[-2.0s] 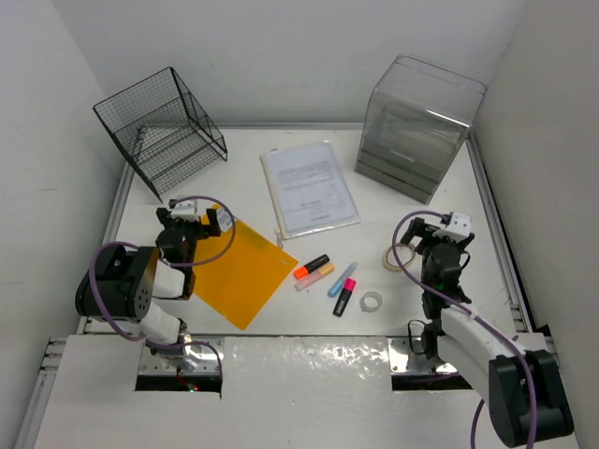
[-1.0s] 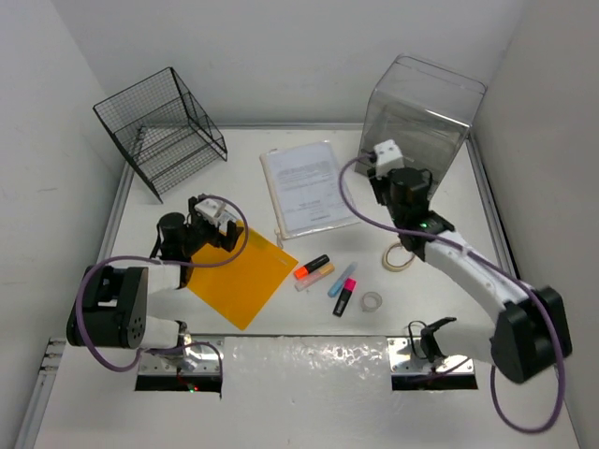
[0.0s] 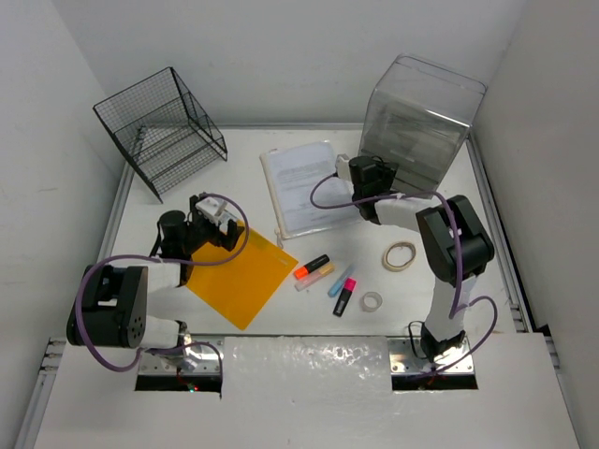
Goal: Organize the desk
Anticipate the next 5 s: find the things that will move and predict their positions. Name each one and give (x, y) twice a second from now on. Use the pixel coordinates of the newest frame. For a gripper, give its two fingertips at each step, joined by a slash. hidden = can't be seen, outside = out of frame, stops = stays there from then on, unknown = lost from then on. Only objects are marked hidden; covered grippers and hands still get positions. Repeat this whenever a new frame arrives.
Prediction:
upper clear plastic drawer: (408, 151) (408, 151) (408, 151) (408, 151) (408, 151) (408, 151) (406, 155) (396, 174) (391, 182) stops
robot's left gripper: (220, 210)/(244, 227) (221, 209)/(245, 226) (221, 210)/(245, 226) (221, 210)/(245, 227) (222, 210)/(245, 226) (222, 210)/(245, 226) (222, 210)/(245, 227) (222, 210)/(245, 226) (222, 210)/(245, 226) (221, 211)/(244, 227) (203, 193)/(230, 211)
robot's right gripper: (393, 174)/(396, 165) (389, 178)/(392, 170) (390, 175)/(392, 169) (389, 168)/(391, 161) (392, 168)/(394, 161) (393, 164)/(393, 163) (390, 169)/(390, 168) (379, 192)/(379, 192) (371, 202)/(379, 187) (319, 231)/(330, 203) (325, 266)/(340, 245)

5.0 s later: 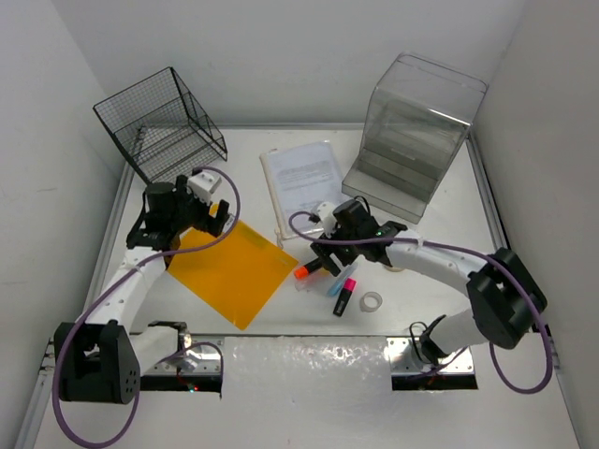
light blue highlighter: (343, 279) (343, 279) (343, 279) (343, 279) (343, 279) (343, 278) (343, 275) (342, 271) (349, 228) (389, 170) hidden
robot's left gripper: (203, 197)/(229, 215) (200, 217)/(226, 234) (200, 218)/(226, 235) (201, 218)/(226, 236) (204, 220)/(229, 237) (206, 222)/(230, 240) (205, 221)/(229, 239) (206, 222)/(230, 240) stops
robot's right gripper: (325, 266)/(342, 247) (339, 260)/(363, 264) (340, 263)/(358, 266) (331, 265)/(349, 271) (338, 269)/(357, 275) (337, 262)/(355, 269) (340, 268)/(357, 276) (345, 266)/(350, 268) (324, 205)/(329, 203) (378, 154)/(382, 149) (381, 156)/(389, 143)

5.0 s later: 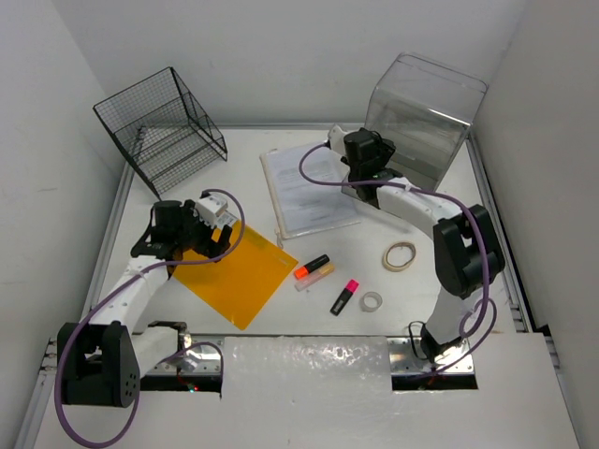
robot's left gripper: (206, 227)/(229, 244) (206, 227)/(229, 244) (205, 227)/(229, 245) (203, 227)/(227, 244) (201, 225)/(226, 242) (200, 224)/(226, 241) (200, 224)/(225, 241) (200, 225)/(225, 241) (203, 224)/(228, 241) (214, 193)/(237, 213) (178, 184)/(211, 192)
robot's right gripper: (380, 156)/(391, 142) (338, 183)/(359, 162) (313, 279)/(316, 256) (320, 285)/(321, 263) (317, 279)/(319, 260) (320, 285)/(320, 270) (322, 287)/(322, 285) (321, 259)/(321, 255) (388, 180)/(391, 177) (389, 182)/(403, 166) (323, 219)/(334, 189)

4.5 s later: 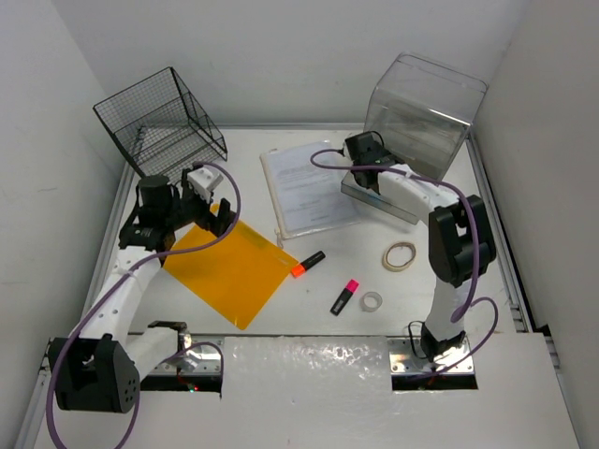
black highlighter with orange cap: (308, 264) (308, 264) (308, 264) (308, 264) (311, 267) hidden hidden (379, 185) stops
black highlighter with pink cap: (344, 297) (344, 297) (344, 297) (344, 297) (344, 297) (344, 297) (344, 297) (344, 297) (344, 297) (339, 296) (332, 294)
robot's left gripper: (214, 193)/(238, 214) (181, 183)/(213, 192) (164, 184)/(199, 188) (163, 185)/(197, 189) (163, 186)/(197, 190) (164, 188)/(198, 192) (167, 188)/(201, 193) (170, 188)/(203, 194) stops
robot's right gripper: (390, 181)/(402, 166) (331, 208)/(345, 178) (312, 272)/(311, 248) (314, 272)/(313, 249) (321, 272)/(321, 265) (354, 194)/(359, 187) (387, 178)/(394, 169) (359, 189)/(382, 169) (319, 278)/(352, 274) (330, 283)/(360, 290) (331, 289)/(337, 291)

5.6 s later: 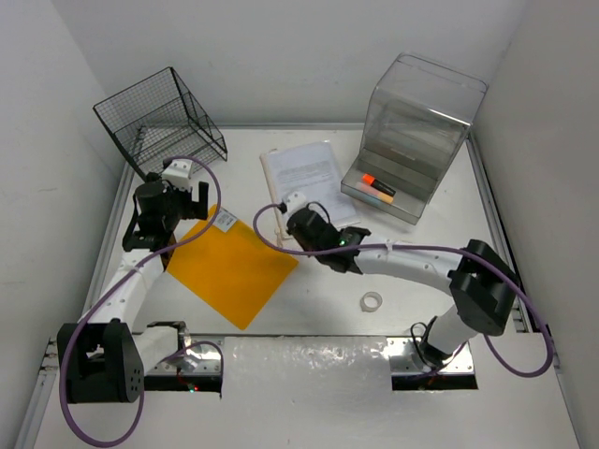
light blue highlighter: (367, 196) hidden hidden hidden hidden hidden hidden (387, 159) stops
pastel peach highlighter: (375, 192) hidden hidden (376, 192) (384, 185) (392, 162) (396, 157) stops
black highlighter with orange cap: (379, 185) (379, 185) (379, 185) (379, 185) (385, 179) (391, 156) (396, 151) stops
black highlighter with pink cap: hidden (392, 191) (400, 190) (404, 193) (409, 184) (416, 163) (421, 160) stops
upper clear plastic drawer: (391, 182) (391, 182) (391, 182) (391, 182) (397, 176) (406, 154) (410, 148) stops
robot's right gripper: (308, 236)/(312, 233) (382, 181)/(386, 173) (382, 173)/(390, 160) (353, 210)/(354, 209) (382, 199)/(382, 198) (396, 171)/(396, 170) (396, 164)/(396, 163) (391, 177)/(394, 172) (390, 180)/(393, 174) (391, 175)/(393, 170) (392, 172)/(392, 171)

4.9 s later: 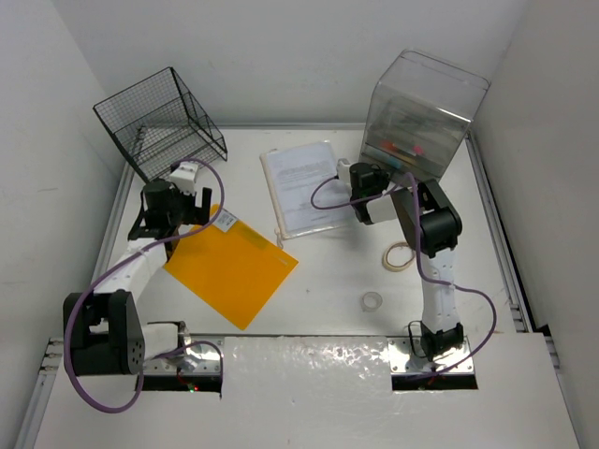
small clear tape roll: (371, 301) (371, 301) (371, 301) (371, 301) (371, 301) (372, 301) (361, 249) hidden hidden hidden hidden
lower clear plastic drawer: (407, 161) (404, 167) (397, 176) (389, 186) stops
robot's left gripper: (176, 199)/(207, 206) (181, 199)/(211, 207) (186, 201)/(215, 210) (186, 202)/(216, 211) (188, 202)/(217, 211) (189, 205)/(218, 214) stops
robot's right gripper: (392, 172)/(392, 171) (387, 179)/(388, 178) (368, 201)/(370, 195) (348, 213)/(370, 197) (367, 288)/(388, 282) (376, 302)/(385, 300) (368, 256)/(370, 256) (383, 180)/(384, 180) (387, 188)/(390, 189) (376, 186)/(397, 188) (378, 228)/(396, 225)

